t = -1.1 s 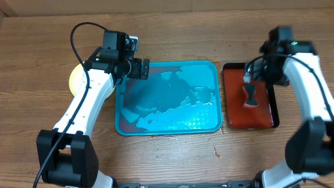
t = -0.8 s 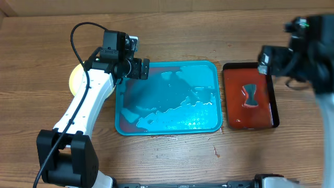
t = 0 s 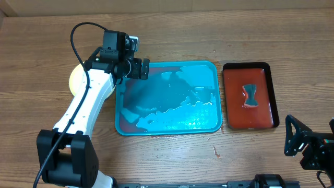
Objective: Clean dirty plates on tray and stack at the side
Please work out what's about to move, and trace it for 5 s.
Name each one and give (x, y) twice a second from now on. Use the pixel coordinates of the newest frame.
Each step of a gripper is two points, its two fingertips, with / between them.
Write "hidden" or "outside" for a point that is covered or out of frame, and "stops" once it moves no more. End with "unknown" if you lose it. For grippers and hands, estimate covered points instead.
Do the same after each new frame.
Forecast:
robot's left gripper: (123, 65)/(147, 68) (123, 65)/(147, 68) (123, 65)/(147, 68) (123, 65)/(147, 68) (123, 65)/(147, 68) (123, 65)/(147, 68) (123, 65)/(147, 68) (123, 65)/(147, 68) (116, 64)/(141, 66) (80, 56)/(110, 54) (84, 97)/(115, 99)
robot's right gripper: (288, 117)/(331, 120) (294, 97)/outside (281, 94)/(319, 97) (263, 99)/(296, 99) (256, 99)/(287, 99) (249, 103)/(277, 102) (246, 105)/(274, 104) stops

